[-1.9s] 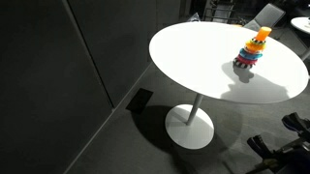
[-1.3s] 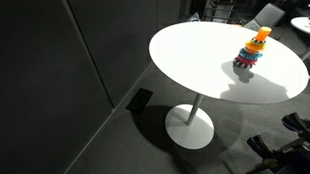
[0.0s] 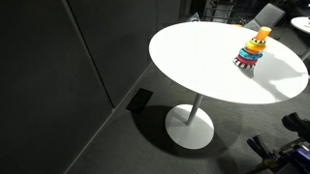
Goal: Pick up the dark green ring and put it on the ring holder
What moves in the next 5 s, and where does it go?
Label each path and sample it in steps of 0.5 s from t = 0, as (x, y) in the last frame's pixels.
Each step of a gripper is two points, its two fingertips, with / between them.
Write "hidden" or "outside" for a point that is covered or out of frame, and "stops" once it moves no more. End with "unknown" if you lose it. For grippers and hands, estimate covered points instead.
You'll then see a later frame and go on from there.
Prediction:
robot gripper: outside outside (300, 26)/(308, 30) (299, 26)/(308, 30) (296, 27)/(308, 31) (284, 30)/(307, 32) (269, 30)/(295, 35) (260, 34)/(284, 42) (253, 39)/(276, 48) (249, 43)/(271, 51) (247, 44)/(268, 52)

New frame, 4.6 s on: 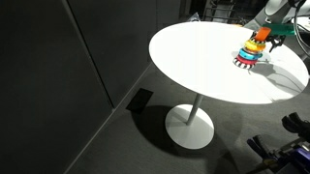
robot gripper: (248, 43)/(270, 52) (247, 44)/(268, 53) (246, 45)/(266, 53) (245, 46)/(265, 53) (245, 46)/(265, 54) (246, 46)/(266, 55) (246, 47)/(265, 56) (247, 49)/(265, 57) (252, 49)/(261, 53) (256, 37)/(264, 40) (260, 22)/(270, 25)

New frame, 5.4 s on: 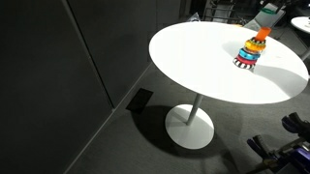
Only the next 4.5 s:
dark green ring: (268, 11) (269, 18) (272, 26) (273, 27) (269, 27) (266, 28) (263, 31) (260, 37) stops
robot gripper: (262, 9)/(275, 13) (260, 16)/(277, 20) (262, 24)/(279, 27) (263, 26)/(281, 28) (260, 25)/(277, 28) (257, 26)/(274, 29) (256, 26)/(275, 29) (256, 27)/(279, 29) (264, 25)/(289, 26) (284, 20)/(306, 24)

